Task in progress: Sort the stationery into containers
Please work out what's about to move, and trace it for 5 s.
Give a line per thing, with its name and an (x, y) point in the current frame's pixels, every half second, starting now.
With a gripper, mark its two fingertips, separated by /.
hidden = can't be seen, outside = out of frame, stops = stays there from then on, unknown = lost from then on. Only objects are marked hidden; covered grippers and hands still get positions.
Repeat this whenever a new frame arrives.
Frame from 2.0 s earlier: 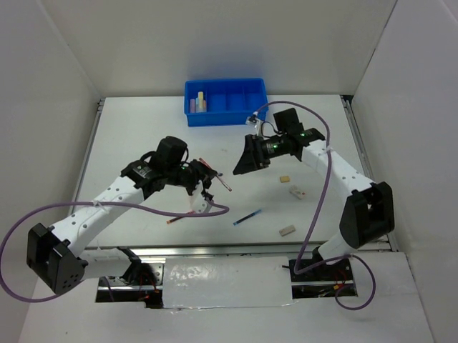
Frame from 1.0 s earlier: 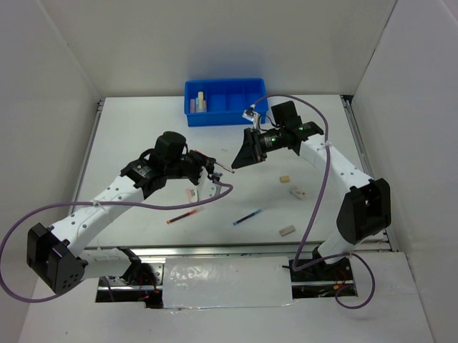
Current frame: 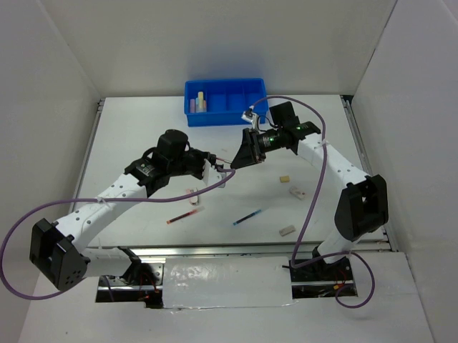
red and clear pen: (213, 157) (216, 155) (222, 131) (234, 64) hidden (217, 87) (215, 95) (221, 101) stops
robot's left gripper: (216, 157)/(216, 159) (216, 156)/(216, 158) (197, 127)/(206, 152) (147, 125)/(170, 133) (146, 143)/(168, 147) (147, 148)/(169, 151) (146, 152)/(168, 155) (151, 153)/(170, 161) (185, 156)/(188, 165) (188, 161)/(189, 168) (187, 163)/(187, 170)
robot's right gripper: (230, 166)/(233, 167) (231, 166)/(231, 166) (245, 151)/(245, 151) (243, 76)/(243, 76) (224, 112)/(224, 112) (217, 101)/(217, 101) (212, 106)/(216, 107) (208, 105)/(226, 106) (265, 96)/(282, 98) (278, 125)/(293, 129) (277, 125)/(292, 129)

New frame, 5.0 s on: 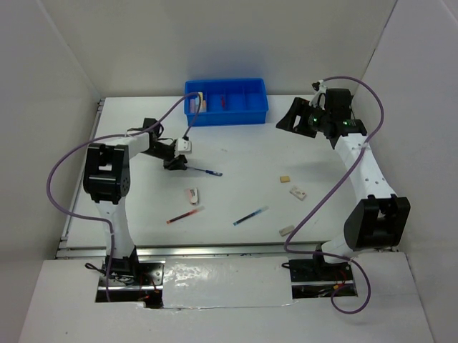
dark blue pen: (204, 171) (204, 169) (209, 164) (221, 92) (216, 89) hidden hidden (218, 103) stops
robot's left gripper: (187, 163)/(187, 169) (194, 164)/(194, 167) (197, 166)/(197, 166) (213, 98)/(213, 99) (212, 100)/(213, 100) (212, 101)/(213, 101) (209, 102)/(218, 102) (173, 95)/(182, 98) (160, 210)/(164, 217) (161, 217)/(164, 225) (174, 217)/(176, 222)
robot's right gripper: (277, 125)/(292, 129) (277, 125)/(292, 129) (278, 124)/(292, 128) (283, 127)/(297, 131) (291, 133)/(304, 138) (292, 136)/(304, 141) (293, 138)/(305, 143) (288, 143)/(300, 145) (279, 155)/(293, 155) (281, 156)/(294, 156) (281, 158)/(295, 158)

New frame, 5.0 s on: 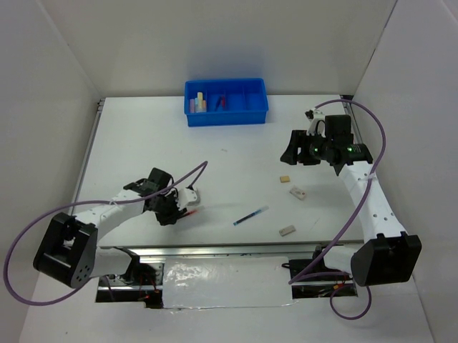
orange-red and black pen: (185, 215) (185, 213) hidden hidden hidden (213, 102) stops
light blue pen: (250, 216) (250, 216) (250, 216) (250, 216) (250, 216) (250, 216) (250, 216) (250, 216) (250, 216) (250, 216) (243, 206)
robot's left gripper: (173, 217)/(175, 223) (177, 216)/(178, 217) (215, 131)/(217, 132) (219, 88)/(221, 88) (214, 98)/(215, 98) (207, 92)/(215, 92) (218, 165)/(225, 169) (220, 206)/(228, 211) (234, 215)/(240, 222) (241, 221)/(245, 227) (242, 210)/(242, 211)
robot's right gripper: (281, 158)/(295, 158) (282, 158)/(296, 158) (280, 163)/(294, 163) (283, 162)/(295, 164) (284, 162)/(296, 164) (284, 160)/(296, 162) (289, 157)/(301, 159) (290, 159)/(303, 161) (291, 159)/(304, 161) stops

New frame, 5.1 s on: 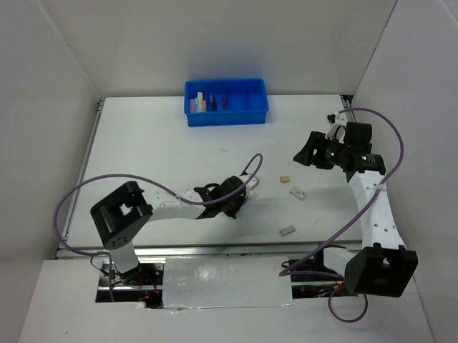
light blue pen: (242, 204) (215, 88) (215, 84) (217, 87) (218, 93) (220, 99) stops
grey eraser: (287, 231) (287, 231) (287, 231) (287, 231) (287, 231) (287, 231) (287, 231) (287, 231) hidden hidden (248, 94)
robot's left gripper: (238, 208)/(239, 208) (213, 97)/(214, 97) (214, 89)/(215, 89) (216, 92)/(217, 92) (211, 95)/(217, 95) (205, 89)/(216, 89) (172, 98)/(190, 110) (182, 133)/(196, 143) (180, 131)/(194, 141) (176, 130)/(191, 139) (174, 137)/(189, 141)
robot's right gripper: (295, 158)/(308, 160) (295, 161)/(307, 164) (296, 162)/(308, 165) (296, 163)/(308, 167) (296, 164)/(308, 167) (291, 171)/(302, 169) (285, 219)/(291, 204) (291, 235)/(291, 217) (287, 236)/(285, 223) (271, 206)/(271, 202) (240, 80)/(243, 78)

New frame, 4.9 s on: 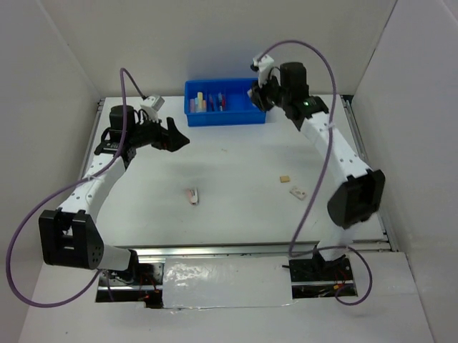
grey eraser: (251, 95) (238, 90) hidden (233, 107) stops
small tan eraser: (285, 179) (285, 179) (285, 179) (285, 179) (285, 179) (285, 178) (285, 178) (280, 168) (277, 161) hidden hidden
robot's left gripper: (173, 134)/(189, 140) (173, 150)/(187, 150) (171, 148)/(185, 147) (167, 133)/(184, 134) (165, 140)/(184, 142) (164, 141)/(183, 143) stops
robot's right gripper: (250, 99)/(253, 96) (236, 93)/(239, 92) (229, 100)/(240, 97) (258, 104)/(272, 101) (277, 164)/(292, 163) (277, 176)/(290, 175) (279, 179)/(290, 178) (283, 179)/(287, 178) (258, 103)/(264, 103) (230, 95)/(236, 94) (227, 100)/(240, 96)

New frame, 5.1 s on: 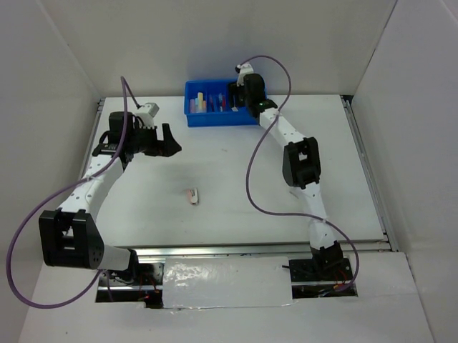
small white staple box: (298, 193) (298, 193) (298, 193) (298, 193) (287, 167) (271, 130) (256, 92) (256, 92) (253, 105) stops
robot's left gripper: (162, 145)/(180, 147) (166, 145)/(183, 154) (171, 147)/(188, 157) (171, 148)/(188, 158) (171, 149)/(187, 159) (173, 151)/(190, 159) (175, 155)/(191, 162) (175, 155)/(191, 162) (173, 151)/(187, 164) (180, 186)/(174, 201) (191, 191)/(185, 199)
robot's right gripper: (228, 98)/(242, 94) (291, 131)/(303, 125) (302, 199)/(314, 192) (297, 201)/(310, 192) (293, 186)/(298, 182) (265, 87)/(272, 85) (255, 99)/(260, 97) (251, 94)/(261, 90) (248, 89)/(262, 84) (273, 120)/(285, 116) (277, 148)/(287, 145)

